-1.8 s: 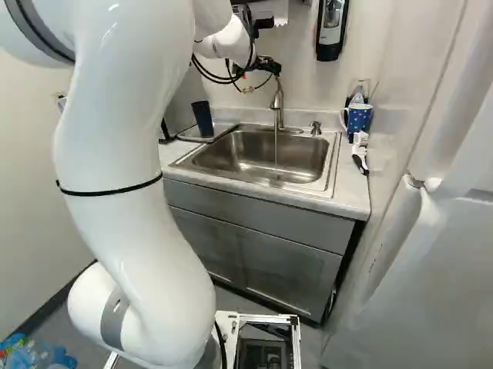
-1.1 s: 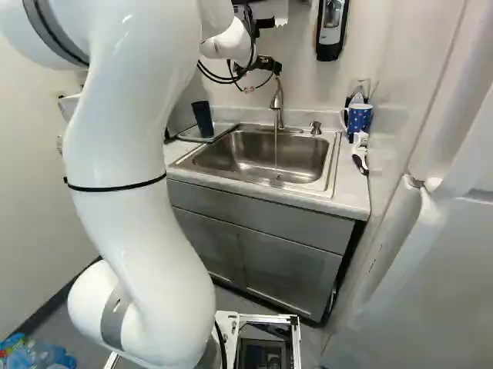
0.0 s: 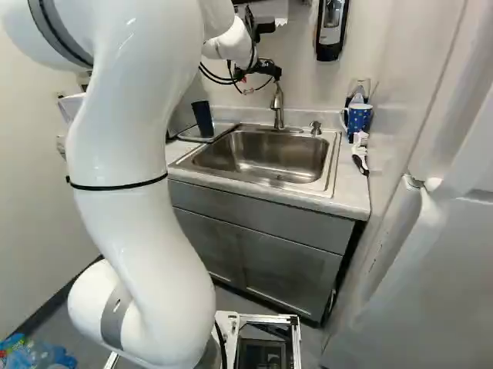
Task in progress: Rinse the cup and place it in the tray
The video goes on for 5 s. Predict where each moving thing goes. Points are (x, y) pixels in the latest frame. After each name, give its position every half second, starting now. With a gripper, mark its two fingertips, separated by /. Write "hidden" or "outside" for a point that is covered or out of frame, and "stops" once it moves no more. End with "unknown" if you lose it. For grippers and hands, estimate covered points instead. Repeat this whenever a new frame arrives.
black robot gripper: (244, 81)/(278, 81) (234, 73)/(270, 72) (225, 81)/(261, 81) (220, 96)/(257, 97) (221, 108)/(259, 110) (231, 116)/(269, 118) (233, 117)/(271, 118) (232, 117)/(270, 118) (219, 118)/(257, 118) stops

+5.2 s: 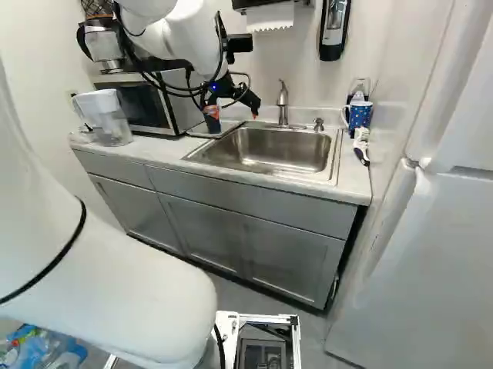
metal faucet lever: (283, 85) (277, 83) (270, 82) (267, 81) stops
black robot gripper: (216, 118)/(254, 118) (216, 118)/(255, 118) (216, 118)/(255, 118) (216, 118)/(255, 117) (216, 118)/(255, 117) (216, 118)/(255, 117) (216, 120)/(255, 120) (216, 126)/(256, 126) (215, 134)/(254, 135) (214, 145)/(253, 146) (212, 156)/(250, 157)

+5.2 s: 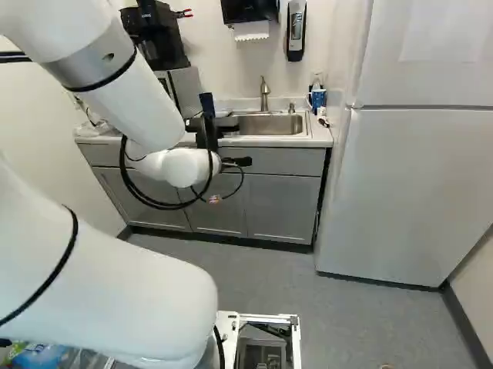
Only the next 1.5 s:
black robot gripper: (210, 160)/(250, 161) (207, 168)/(247, 170) (206, 173)/(245, 174) (205, 175)/(244, 176)

